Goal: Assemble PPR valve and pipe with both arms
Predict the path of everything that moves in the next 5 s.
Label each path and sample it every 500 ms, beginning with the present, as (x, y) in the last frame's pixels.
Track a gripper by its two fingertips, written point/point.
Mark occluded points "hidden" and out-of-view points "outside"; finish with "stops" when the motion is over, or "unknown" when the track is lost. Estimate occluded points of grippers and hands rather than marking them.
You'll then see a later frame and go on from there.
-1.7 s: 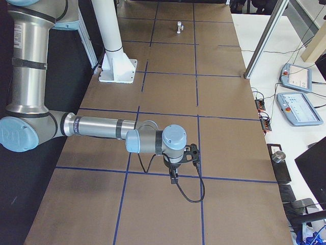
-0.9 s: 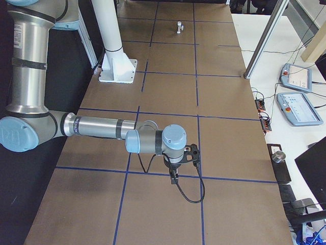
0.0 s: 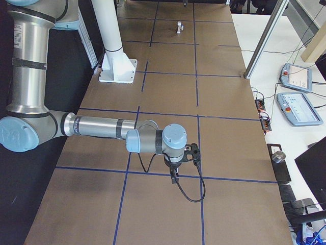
white PPR valve: (180, 28) (180, 28) (180, 28) (180, 28) (180, 28) (181, 28) (183, 33) (184, 46) (182, 62) (181, 67) (180, 68)
robot's left gripper: (186, 7)/(184, 11) (183, 17)/(182, 21) (181, 21)/(181, 25) (180, 23)/(180, 27) (180, 24)/(179, 26) (181, 24)/(181, 26) (186, 25)/(186, 27) (184, 44)/(184, 47) (183, 60)/(183, 63) (181, 64)/(180, 67) (180, 65)/(180, 68)

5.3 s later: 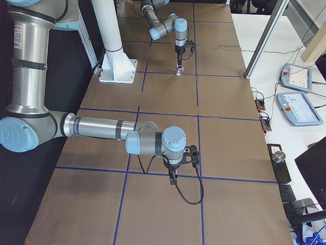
small chrome pipe fitting: hidden hidden hidden hidden hidden hidden (171, 138) (171, 138) (172, 138) (173, 137) (175, 128)
robot's left gripper: (180, 63)/(180, 68) (183, 55)/(182, 61) (188, 37)/(185, 43) (193, 13)/(191, 18) outside/(182, 1) outside stops
robot's right gripper: (171, 162)/(173, 180) (171, 161)/(173, 180) (172, 159)/(175, 177) (176, 152)/(180, 169) (179, 136)/(183, 152) (176, 124)/(178, 138) (170, 127)/(175, 138) (167, 132)/(173, 142) (167, 132)/(173, 141) (169, 135)/(172, 139) (174, 128)/(176, 132)

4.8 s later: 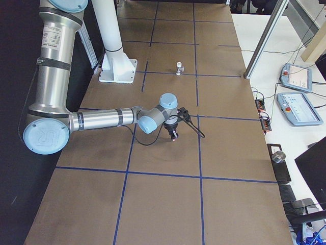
small chrome pipe fitting: (173, 137) (177, 113) (180, 89) (179, 71) (177, 60) (178, 59) stops
robot's right gripper: (171, 134)/(173, 137) (180, 114)/(181, 117) (182, 86)/(183, 89) (177, 64)/(177, 67) (177, 54)/(177, 57) (180, 56)/(179, 59) stops

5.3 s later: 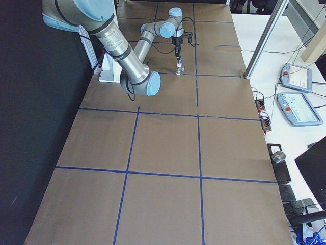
robot's right gripper: (179, 58)/(178, 60) (180, 59)/(179, 61) (180, 59)/(180, 61) (179, 59)/(179, 62) (179, 60)/(179, 62) (179, 56)/(178, 63) (184, 56)/(183, 63) (200, 73)/(203, 82) (206, 110)/(214, 122) (183, 150)/(189, 166) (169, 161)/(172, 179)

